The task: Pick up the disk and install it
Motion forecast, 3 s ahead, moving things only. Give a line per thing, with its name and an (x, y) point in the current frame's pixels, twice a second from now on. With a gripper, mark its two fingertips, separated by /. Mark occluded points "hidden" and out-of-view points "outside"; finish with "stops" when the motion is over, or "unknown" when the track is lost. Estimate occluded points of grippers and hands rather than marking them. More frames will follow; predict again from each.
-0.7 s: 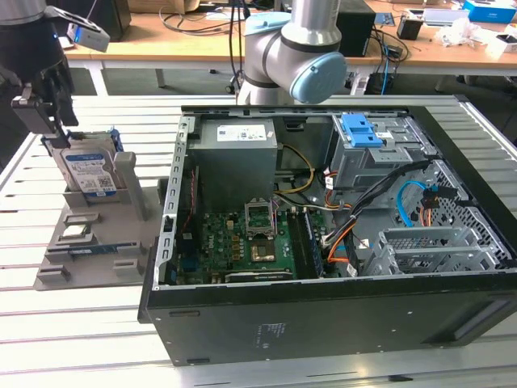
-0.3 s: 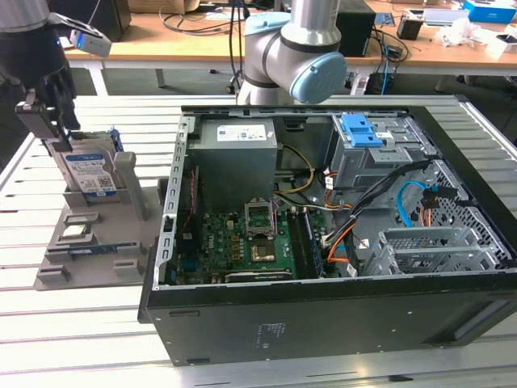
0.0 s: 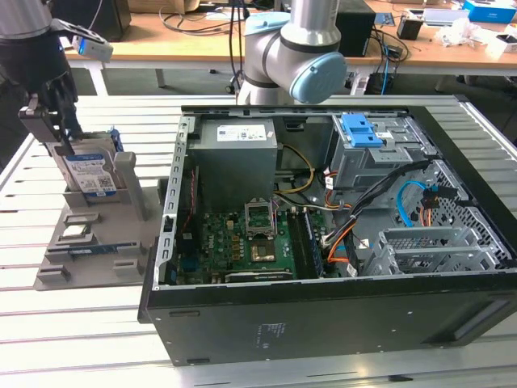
gripper: (75, 134)/(68, 154) (78, 138)/(71, 159) (80, 140)/(73, 160) (81, 143)/(75, 163) (82, 145)/(76, 165) stops

